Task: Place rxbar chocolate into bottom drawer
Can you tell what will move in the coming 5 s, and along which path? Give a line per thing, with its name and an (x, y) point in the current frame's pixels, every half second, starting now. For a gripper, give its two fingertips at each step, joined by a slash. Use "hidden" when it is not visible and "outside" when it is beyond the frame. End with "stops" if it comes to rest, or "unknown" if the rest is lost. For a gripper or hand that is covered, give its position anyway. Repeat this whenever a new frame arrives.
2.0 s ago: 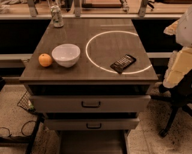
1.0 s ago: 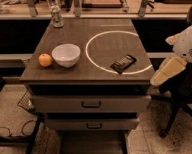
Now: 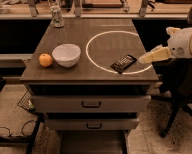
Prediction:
black rxbar chocolate bar: (123, 64) (123, 64) (123, 64) (123, 64) (123, 64) (123, 64) (123, 64) (123, 64) (123, 64) (122, 64) (119, 64)
white gripper with yellow padded fingers: (140, 60)/(167, 29) (136, 61)/(163, 31) (130, 64)/(155, 38) (126, 65)/(150, 41) (123, 65)/(146, 43) (119, 69)/(141, 47) (116, 71)/(138, 48) (114, 72)/(136, 49) (113, 74)/(135, 51) (113, 74)/(133, 53) (113, 71)/(126, 55)

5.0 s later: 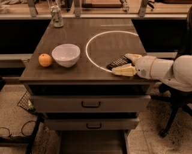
black rxbar chocolate bar: (119, 64) (119, 62) (119, 62) (117, 59) (119, 58) (122, 57) (136, 72) (158, 103) (162, 116) (157, 125) (149, 142)
white gripper with yellow padded fingers: (113, 71)/(126, 55) (113, 67)/(124, 55) (114, 66)/(123, 55) (112, 64)/(122, 53) (114, 62)/(122, 49) (118, 62)/(124, 46) (133, 80)/(136, 60) (157, 112)/(158, 89) (161, 126)/(161, 103) (155, 135)/(155, 113) (148, 152)/(149, 131)

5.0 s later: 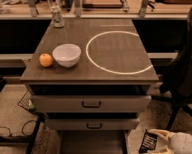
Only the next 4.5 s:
black rxbar chocolate bar: (149, 142) (141, 149) (138, 151) (127, 151) (111, 149) (103, 149) (95, 149) (92, 148) stops
white gripper with yellow padded fingers: (148, 152)/(149, 131) (140, 153)/(141, 140) (137, 153)/(138, 143) (127, 153)/(128, 143) (112, 153)/(112, 142) (103, 153)/(104, 142) (95, 153)/(96, 141) (90, 153)/(92, 140) stops

